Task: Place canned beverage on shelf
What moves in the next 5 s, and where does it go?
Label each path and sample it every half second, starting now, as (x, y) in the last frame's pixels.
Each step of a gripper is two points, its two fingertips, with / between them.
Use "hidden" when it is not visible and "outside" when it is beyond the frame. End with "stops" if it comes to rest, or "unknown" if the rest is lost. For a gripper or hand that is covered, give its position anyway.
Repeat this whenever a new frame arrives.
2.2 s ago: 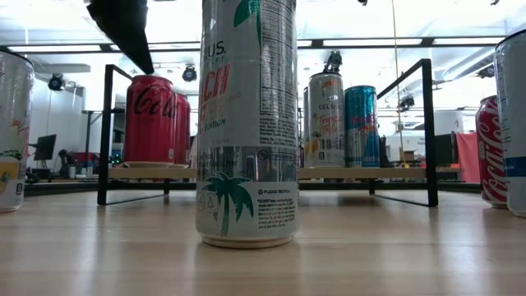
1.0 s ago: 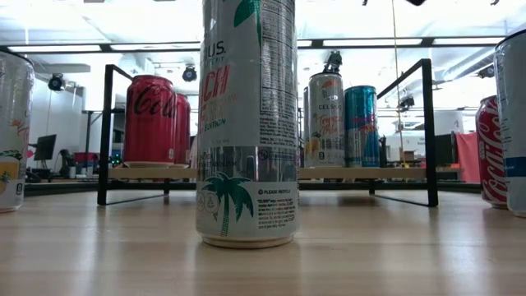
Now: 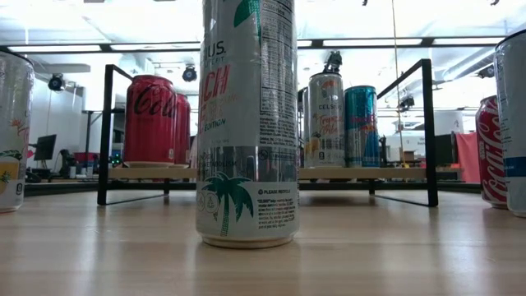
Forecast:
white can with blue band: hidden hidden hidden hidden hidden (493, 67) (378, 7) hidden hidden hidden hidden
robot's left gripper: outside outside outside outside outside outside outside outside (272, 7)/(289, 1) (279, 6)/(291, 1) (265, 13)/(280, 11)
robot's right gripper: outside outside outside outside outside outside/(500, 11) outside outside outside outside outside

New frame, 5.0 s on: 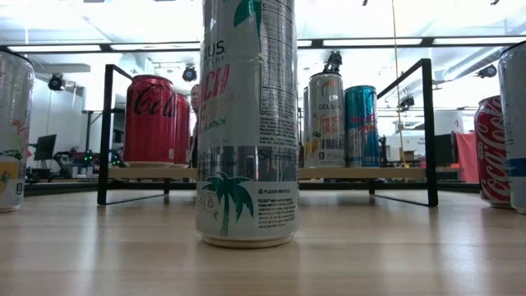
robot's left gripper: (265, 13)/(280, 11) outside outside outside outside outside outside outside outside stops
robot's right gripper: outside outside outside outside outside outside outside outside (239, 40)/(255, 51) (242, 64)/(260, 72) (241, 70)/(259, 79)

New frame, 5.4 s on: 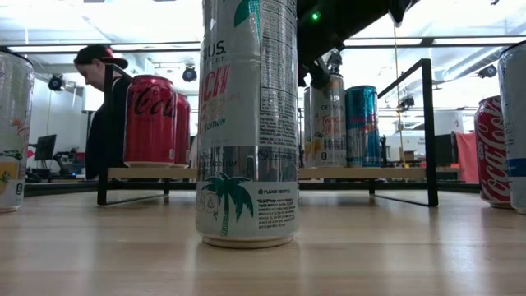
robot's right gripper: (236, 83)/(255, 91) (235, 83)/(255, 89) (236, 84)/(255, 90) (229, 78)/(260, 88) (227, 34)/(256, 46) (251, 21)/(259, 30) (266, 53)/(266, 53) (275, 68)/(275, 68) (273, 60)/(273, 60) (270, 64)/(270, 64) (273, 76)/(273, 76)

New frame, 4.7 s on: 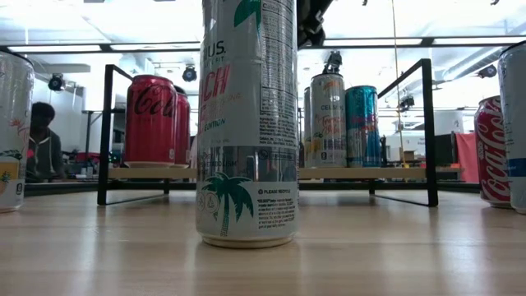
robot's left gripper: outside outside outside outside outside outside outside (256, 53)/(257, 53) (267, 95)/(267, 95) (271, 100)/(271, 100) (280, 88)/(280, 88)
robot's right gripper: (268, 72)/(268, 72) (273, 74)/(273, 74) (270, 72)/(270, 72) (254, 47)/(254, 47) (261, 79)/(261, 79) (260, 89)/(260, 89) (271, 37)/(271, 37) (307, 6)/(307, 6) (313, 11)/(313, 11) (316, 10)/(316, 10) (305, 10)/(305, 10)

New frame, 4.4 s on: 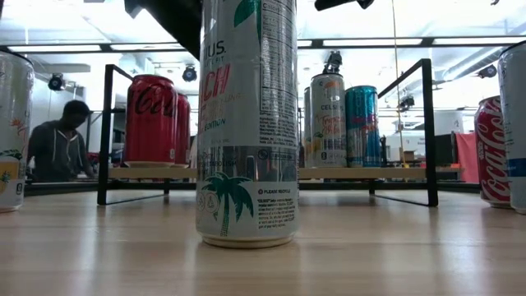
robot's left gripper: (269, 99)/(269, 99) (278, 93)/(278, 93) (262, 29)/(262, 29) outside outside outside (208, 7)/(208, 7) stops
robot's right gripper: (315, 8)/(315, 8) (313, 8)/(313, 9) (274, 33)/(274, 33) (260, 70)/(260, 70) (267, 82)/(267, 82) (273, 74)/(273, 74) (293, 71)/(293, 71) (293, 84)/(293, 84) (291, 80)/(291, 80) (281, 78)/(282, 78) (284, 86)/(284, 86)

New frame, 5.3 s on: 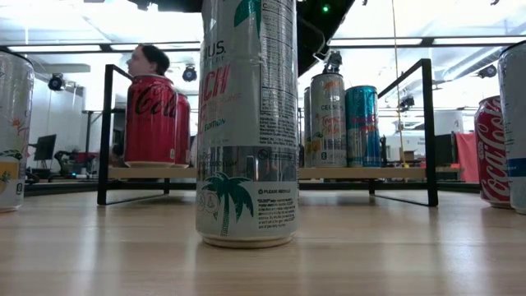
robot's left gripper: (208, 8)/(208, 8) (208, 8)/(208, 8) (208, 8)/(208, 8) (208, 8)/(208, 8) (208, 7)/(208, 7) (208, 8)/(208, 8) (208, 9)/(208, 9) (208, 9)/(208, 9) (208, 10)/(208, 10) (208, 10)/(208, 10) outside
robot's right gripper: (284, 86)/(284, 86) (313, 60)/(313, 60) (346, 73)/(346, 73) (340, 76)/(340, 76) (328, 67)/(328, 67) (313, 77)/(313, 77) (319, 75)/(319, 75) (275, 59)/(275, 59) (273, 88)/(273, 88) (273, 82)/(273, 82) outside

